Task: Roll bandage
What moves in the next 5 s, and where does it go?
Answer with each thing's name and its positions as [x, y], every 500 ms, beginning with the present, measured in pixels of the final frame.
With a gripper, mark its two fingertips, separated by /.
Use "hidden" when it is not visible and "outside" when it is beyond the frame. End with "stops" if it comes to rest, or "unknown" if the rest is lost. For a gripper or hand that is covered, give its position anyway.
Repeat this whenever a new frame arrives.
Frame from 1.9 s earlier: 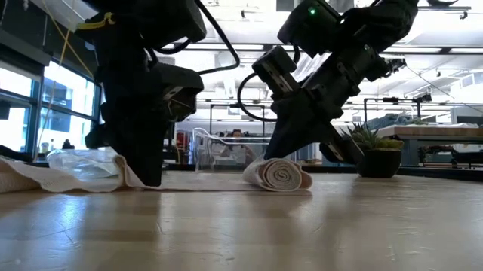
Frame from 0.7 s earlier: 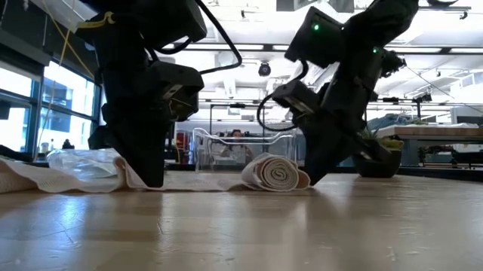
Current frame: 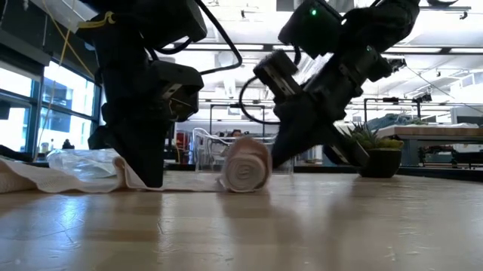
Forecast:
beige elastic bandage: [147, 178] [143, 178] [151, 179] [151, 179] [151, 179] [151, 179] [151, 179] [158, 181] [176, 173] [188, 153] [183, 115]
robot's left gripper: [154, 190]/[154, 190] [123, 166]/[123, 166] [149, 152]/[149, 152] [209, 129]/[209, 129] [231, 119]/[232, 114] [258, 138]/[254, 127] [261, 167]/[256, 154] [256, 185]/[250, 179] [252, 148]/[252, 148] [243, 37]/[243, 37] [243, 0]/[243, 0]
robot's right gripper: [270, 165]/[270, 165] [263, 159]/[263, 159] [271, 146]/[271, 146] [283, 101]/[283, 101] [286, 91]/[286, 92] [309, 65]/[310, 88] [322, 58]/[322, 81] [321, 63]/[322, 84] [327, 48]/[329, 63] [319, 34]/[327, 49] [276, 3]/[285, 21]

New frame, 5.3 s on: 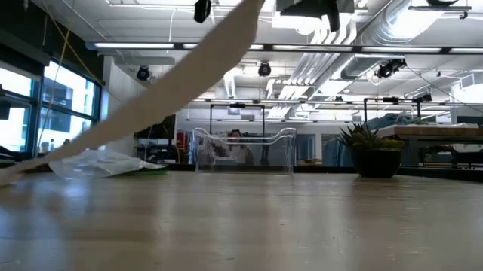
beige elastic bandage: [175, 87] [248, 105] [279, 98] [282, 98] [281, 98] [273, 98] [270, 98] [272, 98] [267, 94] [254, 86] [256, 85]
robot's right gripper: outside/[279, 12] outside/[279, 1] [283, 12]/[291, 29] [282, 26]/[294, 39] [282, 18]/[293, 32] [277, 33]/[286, 43] [274, 28]/[281, 35] [269, 32]/[278, 42] [265, 14]/[265, 15] outside outside

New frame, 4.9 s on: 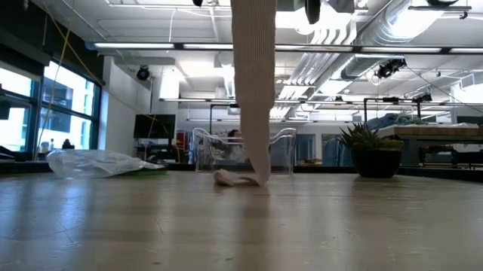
beige elastic bandage: [254, 83] [268, 94] [277, 90] [235, 83] [240, 100] [234, 111] [172, 120] [170, 127] [225, 133] [280, 138] [306, 163]
robot's left gripper: outside outside outside outside outside outside outside outside outside outside [344, 96]/[344, 96]
robot's right gripper: outside outside/[271, 9] [311, 27]/[315, 36] [325, 44]/[330, 61] [320, 107]/[321, 109] [290, 178]/[290, 178] [195, 177]/[195, 177] [175, 147]/[175, 147] [279, 162]/[279, 162] [315, 40]/[315, 40] [355, 14]/[355, 14]

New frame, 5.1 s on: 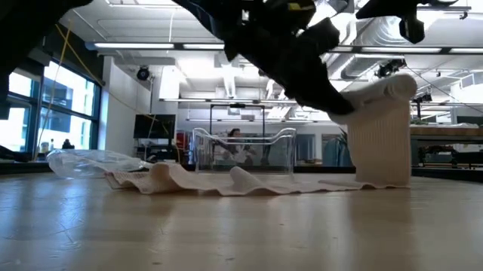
beige elastic bandage: [309, 169] [321, 176] [303, 181] [303, 181] [303, 181] [303, 181] [303, 181] [300, 181] [290, 180] [281, 179] [281, 179]
robot's left gripper: [351, 110]/[351, 110] [396, 122]/[398, 122] [395, 125]/[403, 126] [293, 149]/[294, 145] [302, 118]/[302, 118] [313, 166]/[313, 166] [296, 175]/[296, 175] [274, 187]/[274, 187] [216, 187]/[216, 187] [215, 180]/[215, 180] [236, 158]/[236, 158]
robot's right gripper: [355, 16]/[355, 16] [354, 17]/[354, 17] [352, 12]/[352, 12] [376, 35]/[376, 35] [397, 130]/[397, 130] [396, 164]/[396, 164] [383, 169]/[383, 169] [397, 179]/[397, 179] [394, 179]/[394, 179] [382, 171]/[382, 171] [387, 133]/[387, 133]

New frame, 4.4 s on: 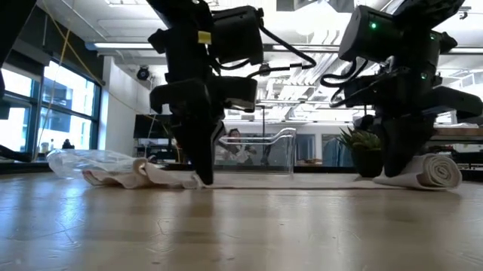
beige elastic bandage: [281, 179] [281, 179] [281, 179] [281, 179] [281, 179] [281, 179] [269, 179] [268, 179] [268, 179] [269, 179] [258, 179]
robot's left gripper: [210, 182]/[210, 182] [224, 166]/[224, 166] [275, 142]/[275, 142] [314, 150]/[314, 150] [332, 158]/[332, 158] [326, 177]/[326, 177] [326, 177]/[326, 177] [325, 169]/[325, 169] [331, 176]/[331, 176] [333, 187]/[333, 187] [334, 188]/[334, 188]
robot's right gripper: [389, 176]/[389, 176] [367, 139]/[367, 139] [460, 136]/[460, 136] [481, 171]/[481, 171] [444, 165]/[444, 165] [444, 172]/[444, 172] [401, 172]/[401, 172] [410, 164]/[410, 164] [409, 159]/[409, 159] [427, 166]/[427, 166] [397, 166]/[397, 166]

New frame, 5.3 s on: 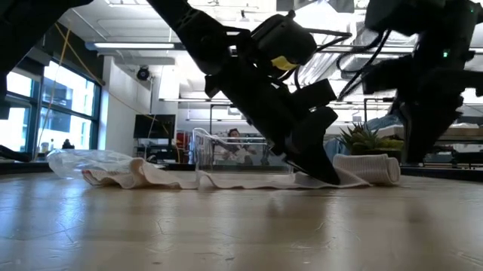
robot's left gripper: [329, 192]/[329, 192] [304, 156]/[304, 156] [316, 136]/[316, 136] [334, 137]/[334, 137] [338, 163]/[338, 163] [334, 163]/[334, 163] [342, 164]/[342, 164] [341, 169]/[341, 169] [349, 152]/[349, 152] [336, 146]/[336, 146] [306, 167]/[306, 167]
robot's right gripper: [409, 162]/[409, 162] [376, 116]/[376, 116] [380, 144]/[391, 151] [377, 158]/[390, 173] [364, 154]/[375, 168] [363, 157]/[374, 171] [359, 157]/[370, 172] [363, 155]/[373, 171] [352, 147]/[362, 164] [352, 147]/[362, 164] [361, 155]/[371, 171]

